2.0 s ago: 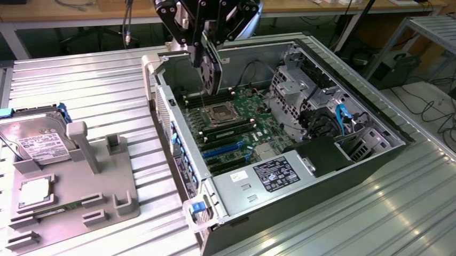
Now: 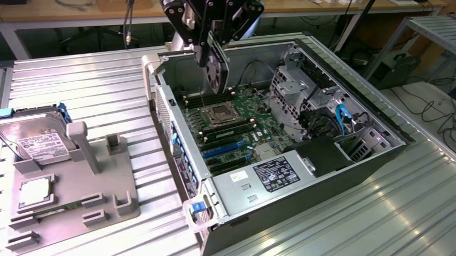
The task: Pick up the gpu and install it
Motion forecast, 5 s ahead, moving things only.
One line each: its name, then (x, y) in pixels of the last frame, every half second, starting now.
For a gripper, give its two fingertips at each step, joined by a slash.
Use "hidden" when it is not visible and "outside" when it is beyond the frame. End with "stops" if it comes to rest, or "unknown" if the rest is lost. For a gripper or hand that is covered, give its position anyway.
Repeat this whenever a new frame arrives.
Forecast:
graphics card: (212, 56) (213, 56) (214, 56) (216, 56) (217, 55) (218, 55) (219, 55) (221, 55) (222, 55) stops
gripper: (213, 64)/(202, 65) (215, 64)/(204, 65) (216, 64)/(205, 65) (217, 63)/(206, 65) (218, 63)/(207, 65) (219, 63)/(208, 65) (220, 63)/(210, 65) (222, 63)/(211, 64) (223, 63)/(213, 64) stops

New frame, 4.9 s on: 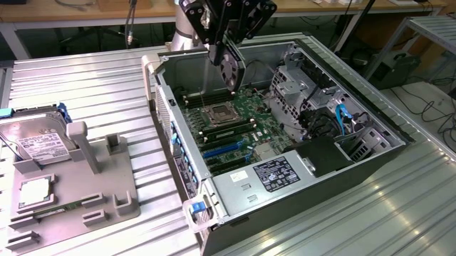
graphics card: (225, 55) (227, 55) (230, 55) (232, 54) (235, 54) (238, 54) (240, 53) (242, 53) (245, 53) (247, 53) (250, 53)
gripper: (226, 62)/(216, 64) (228, 62)/(218, 64) (230, 62)/(220, 63) (233, 62)/(222, 63) (235, 61)/(225, 63) (237, 61)/(227, 63) (240, 61)/(230, 63) (242, 61)/(232, 62) (244, 61)/(234, 62) (246, 60)/(237, 62) (249, 60)/(240, 61)

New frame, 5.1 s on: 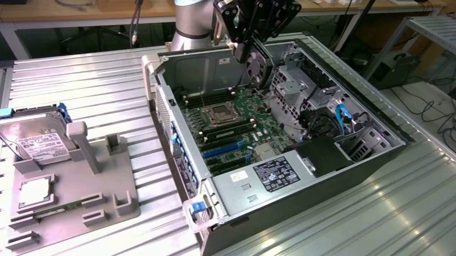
graphics card: (250, 53) (253, 53) (256, 52) (258, 52) (260, 52) (261, 52) (262, 52) (263, 51) (265, 51) stops
gripper: (250, 60)/(240, 61) (252, 60)/(243, 61) (255, 59)/(246, 61) (258, 59)/(249, 61) (260, 59)/(251, 61) (261, 59)/(252, 61) (262, 59)/(253, 61) (263, 59)/(254, 61) (264, 59)/(256, 60) (268, 59)/(259, 60) (269, 58)/(261, 60)

